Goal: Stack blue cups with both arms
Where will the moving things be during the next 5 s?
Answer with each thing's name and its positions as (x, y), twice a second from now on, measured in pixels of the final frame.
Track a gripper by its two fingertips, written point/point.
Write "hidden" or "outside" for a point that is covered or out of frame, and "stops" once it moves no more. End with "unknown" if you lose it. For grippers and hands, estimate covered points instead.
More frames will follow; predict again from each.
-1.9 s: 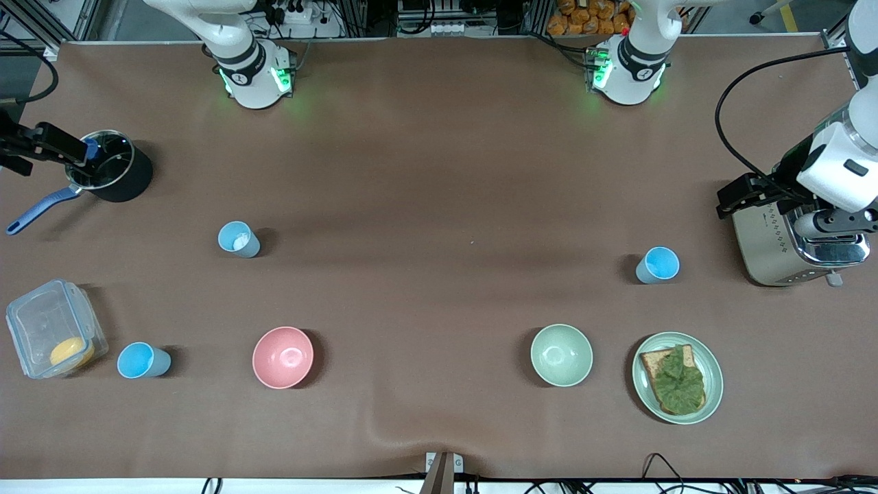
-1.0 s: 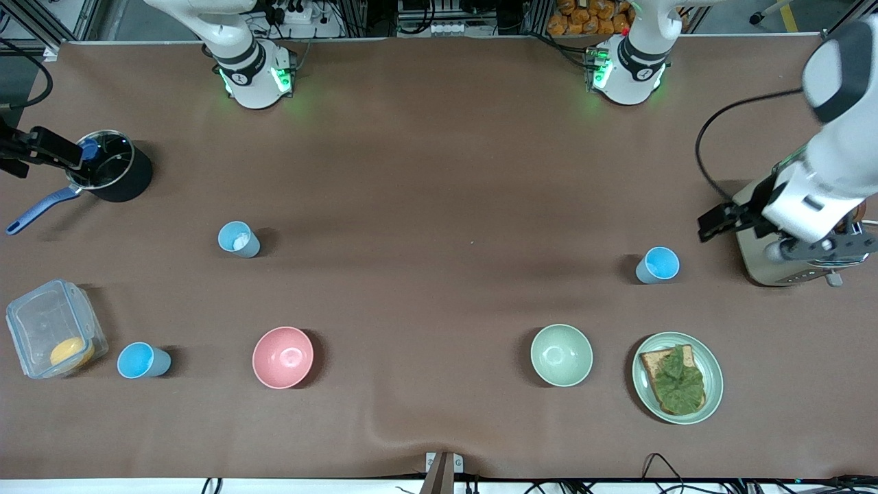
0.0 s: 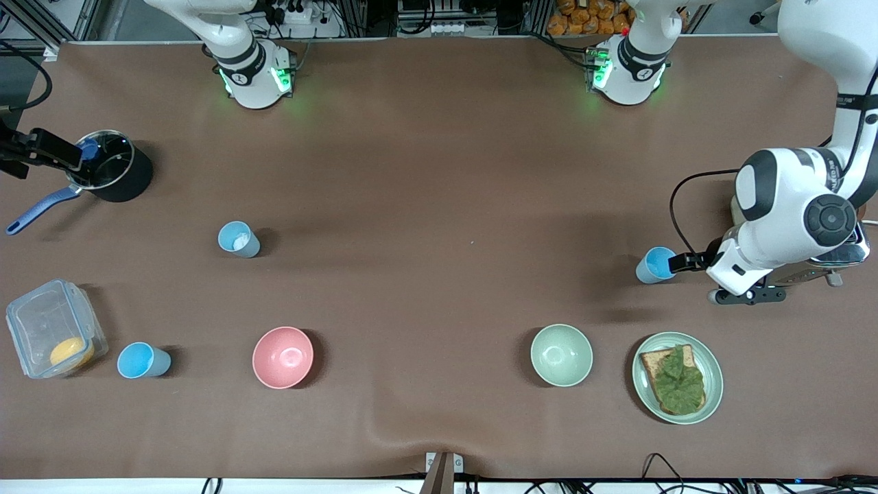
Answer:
robot's left gripper: (673, 270)/(712, 268) (664, 269)/(702, 267) (660, 267)/(697, 265) (654, 268)/(679, 267) (663, 269)/(669, 268) (665, 269)/(666, 269) stops
robot's right gripper: (29, 173)/(86, 174) (29, 173)/(86, 175) (29, 173)/(86, 174) (29, 173)/(86, 174) (29, 173)/(86, 174) (29, 173)/(86, 174) (30, 173)/(86, 175) (48, 194)/(99, 197) (110, 241)/(154, 242) (155, 243)/(195, 244) (174, 241)/(211, 240)

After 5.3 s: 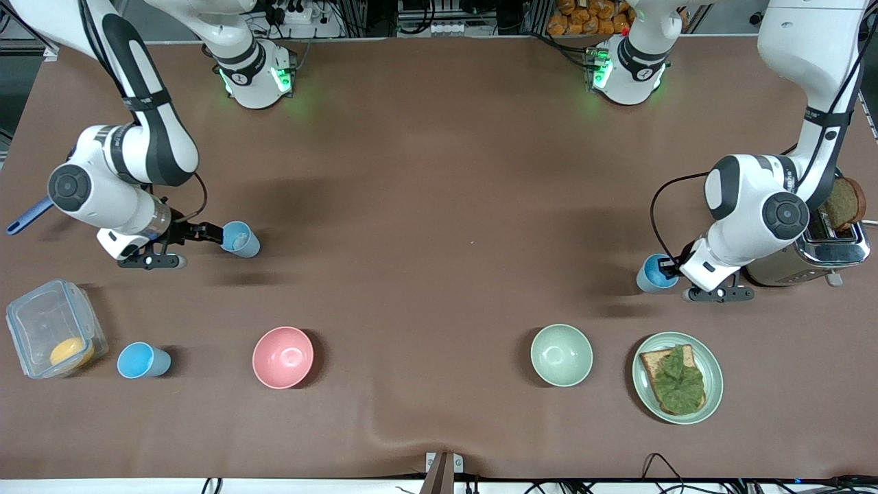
pale blue cup: (239, 240) (239, 240) (243, 240) (278, 235) (352, 224) (427, 213) (448, 211) (451, 213) stops
bright blue cup: (657, 273) (652, 274) (649, 274) (647, 273) (637, 275) (628, 276) (599, 268) (564, 257) (529, 246) (496, 227) (462, 207)
robot's left gripper: (668, 276)/(669, 276) (661, 278)/(662, 278) (660, 278)/(661, 278) (665, 277)/(666, 277) (664, 280)/(665, 280) (642, 280)/(644, 280) (622, 276)/(623, 276) (592, 269)/(593, 269) (542, 248)/(544, 248) (497, 219)/(498, 219) (470, 202)/(471, 202)
robot's right gripper: (182, 240)/(218, 240) (193, 239)/(225, 239) (222, 239)/(227, 239) (248, 239)/(249, 239) (325, 226)/(326, 226) (415, 204)/(416, 204) (445, 210)/(447, 210) (420, 213)/(443, 222) (361, 219)/(397, 236) (255, 228)/(294, 244) (169, 217)/(211, 224)

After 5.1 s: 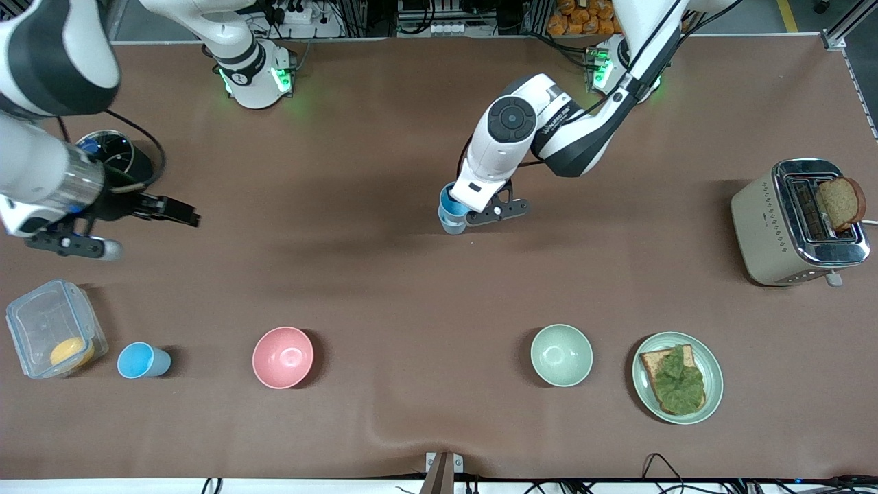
robot's left gripper: (469, 202)/(470, 201) (471, 203)/(472, 202) (467, 202)/(468, 202) (466, 202)/(467, 202) (459, 211)/(477, 207) (520, 237)/(563, 225) (630, 239)/(681, 226) (696, 207)/(754, 200) (716, 198)/(775, 194) (729, 193)/(789, 192) (727, 193)/(787, 192)
robot's right gripper: (154, 215)/(197, 221) (90, 201)/(136, 203) (75, 198)/(125, 198) (68, 197)/(119, 198) (52, 197)/(106, 198) stops

